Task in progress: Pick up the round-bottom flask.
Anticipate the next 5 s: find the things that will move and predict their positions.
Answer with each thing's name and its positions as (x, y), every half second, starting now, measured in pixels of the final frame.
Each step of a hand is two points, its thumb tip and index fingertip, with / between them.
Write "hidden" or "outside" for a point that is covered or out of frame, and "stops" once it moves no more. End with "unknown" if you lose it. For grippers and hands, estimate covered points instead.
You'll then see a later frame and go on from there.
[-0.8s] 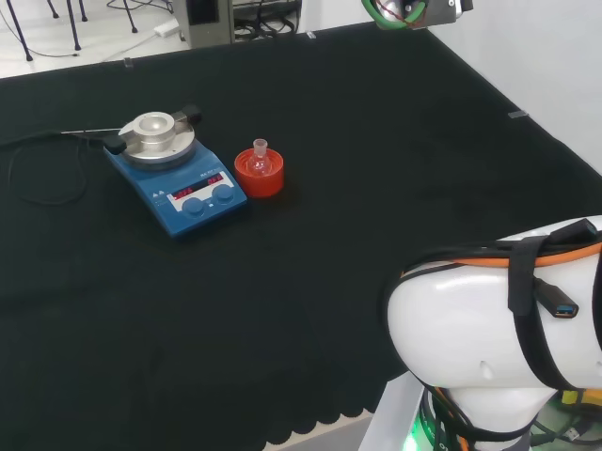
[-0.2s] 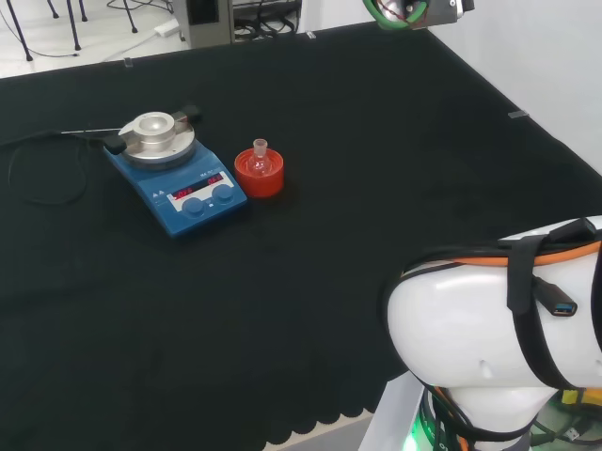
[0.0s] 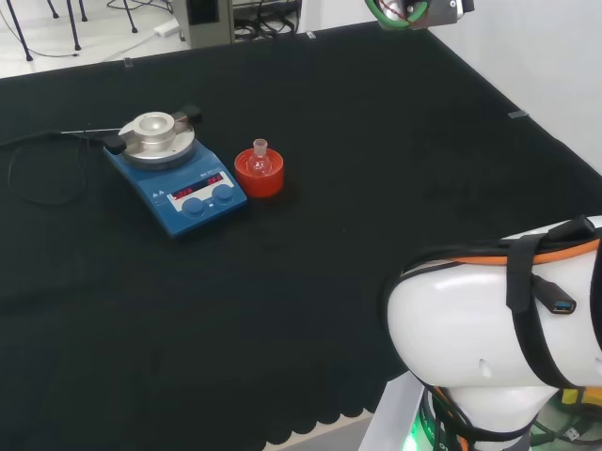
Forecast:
white five-fingered robot hand: outside outside (309, 9)/(325, 0) (293, 54)/(311, 25) (301, 67)/(311, 32) (290, 110)/(300, 77) (280, 139)/(289, 109) (272, 146)/(281, 118) (266, 155)/(275, 127) (258, 159)/(266, 134) (254, 159)/(262, 137)

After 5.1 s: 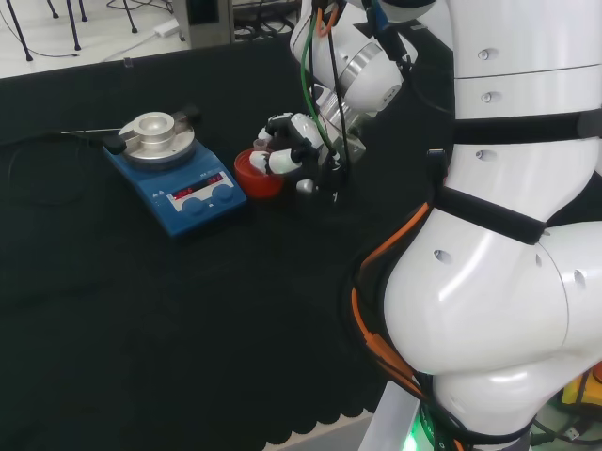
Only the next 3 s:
round-bottom glass flask: (260, 159) (260, 159) (260, 159) (259, 158) (258, 149) (253, 138) (249, 131)
white five-fingered robot hand: (253, 159)/(262, 137) (252, 157)/(260, 140) (251, 156)/(259, 142) (245, 153)/(256, 140) (245, 144)/(255, 131) (240, 132)/(249, 118) (236, 125)/(245, 111)

